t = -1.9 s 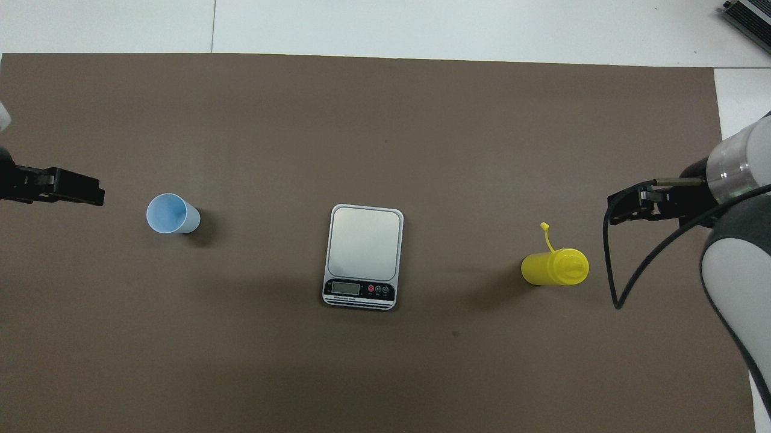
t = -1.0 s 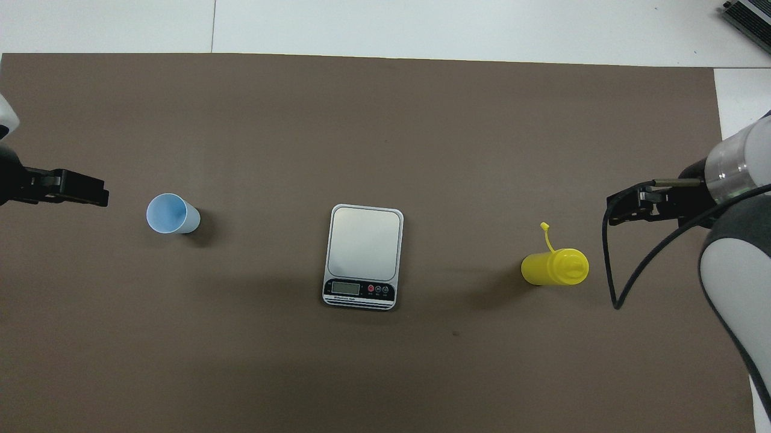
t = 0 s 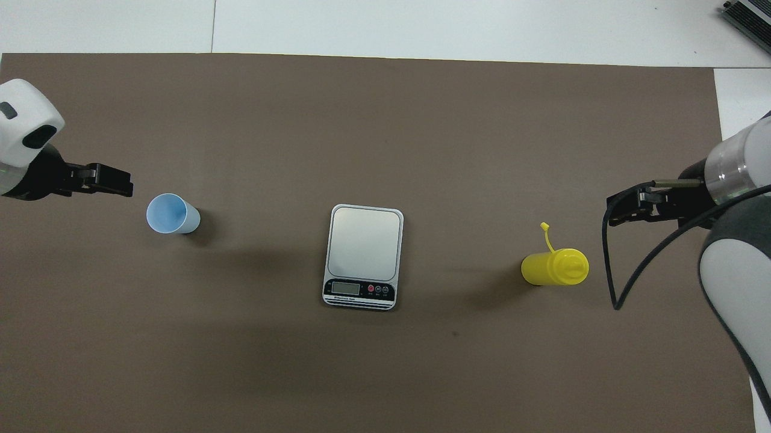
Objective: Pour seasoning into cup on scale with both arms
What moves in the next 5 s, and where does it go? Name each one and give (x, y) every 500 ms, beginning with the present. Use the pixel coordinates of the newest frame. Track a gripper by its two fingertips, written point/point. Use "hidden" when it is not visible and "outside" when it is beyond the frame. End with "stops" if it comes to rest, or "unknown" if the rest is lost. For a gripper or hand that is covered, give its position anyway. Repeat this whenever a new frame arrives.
blue plastic cup: (172, 214) (172, 214) (172, 214) (171, 219) (163, 205) (192, 171) (326, 209) (355, 226) (363, 235) stops
robot's left gripper: (125, 188)/(67, 188) (147, 207)/(100, 212) (161, 215)/(117, 223) (160, 221)/(148, 224) (148, 209)/(146, 210) (176, 173)/(174, 173) (313, 211)/(311, 211) (346, 228)/(344, 227) (345, 232)/(343, 232) (350, 228)/(340, 227) (335, 196)/(285, 198)

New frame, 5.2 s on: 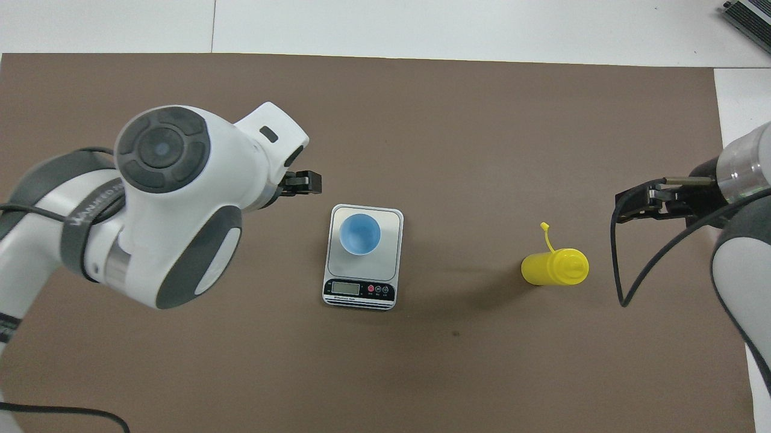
yellow squeeze bottle: (555, 267) (555, 267) (555, 267) (555, 267) (555, 267) (555, 267) (553, 266) (550, 258) (543, 233) (522, 205) (472, 185)
robot's left gripper: (300, 184)/(245, 187) (176, 186)/(111, 180) (96, 187)/(29, 180) (104, 195)/(38, 187) (100, 203)/(34, 200) (102, 202)/(35, 198) (102, 202)/(35, 197) (102, 202)/(35, 198) (102, 202)/(35, 198) (102, 200)/(35, 196) (95, 201)/(27, 194)
robot's right gripper: (687, 220)/(622, 214) (683, 225)/(627, 191) (659, 247)/(622, 199) (630, 260)/(604, 215) (596, 269)/(576, 226) (569, 282)/(552, 240) (551, 284)/(539, 241) (544, 276)/(535, 247) (537, 252)/(530, 224) (531, 221)/(524, 194) (480, 202)/(473, 174)

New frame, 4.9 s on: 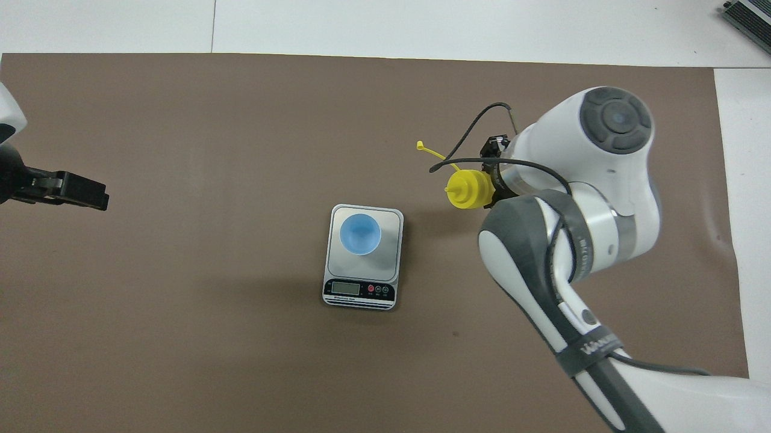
yellow squeeze bottle: (476, 188) (454, 170) (435, 163) (422, 158) (407, 160) (399, 162) (398, 161) (402, 160) (407, 169) (406, 185) (440, 193)
robot's left gripper: (100, 200)/(32, 195) (92, 201)/(22, 194) (92, 200)/(22, 193) (91, 198)/(21, 191) (90, 197)/(21, 190) (80, 197)/(10, 191) (83, 197)/(13, 191) (85, 197)/(15, 191) (90, 196)/(22, 191) stops
robot's right gripper: (490, 205)/(483, 177) (452, 188)/(441, 162) (430, 184)/(414, 162) (432, 163)/(411, 145) (407, 168)/(383, 153) (408, 166)/(383, 153) (406, 166)/(381, 153) (408, 163)/(384, 149) (409, 185)/(394, 160) (412, 199)/(407, 170) (439, 208)/(437, 180)

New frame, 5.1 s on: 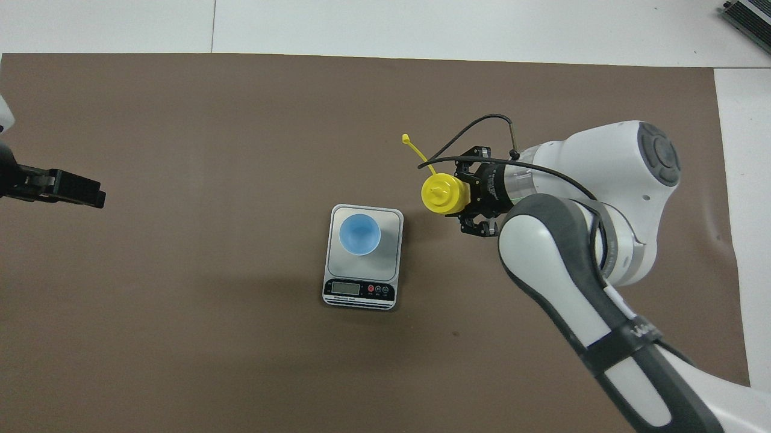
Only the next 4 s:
yellow squeeze bottle: (446, 194) (509, 225) (543, 232) (559, 236) (565, 237) stops
robot's right gripper: (448, 213)/(446, 185) (504, 244)/(500, 219) (539, 250)/(537, 227) (569, 260)/(560, 215) (622, 248)/(597, 207) (619, 234)/(576, 211) (626, 216)/(570, 206) (655, 202)/(591, 194) (670, 217)/(606, 215)

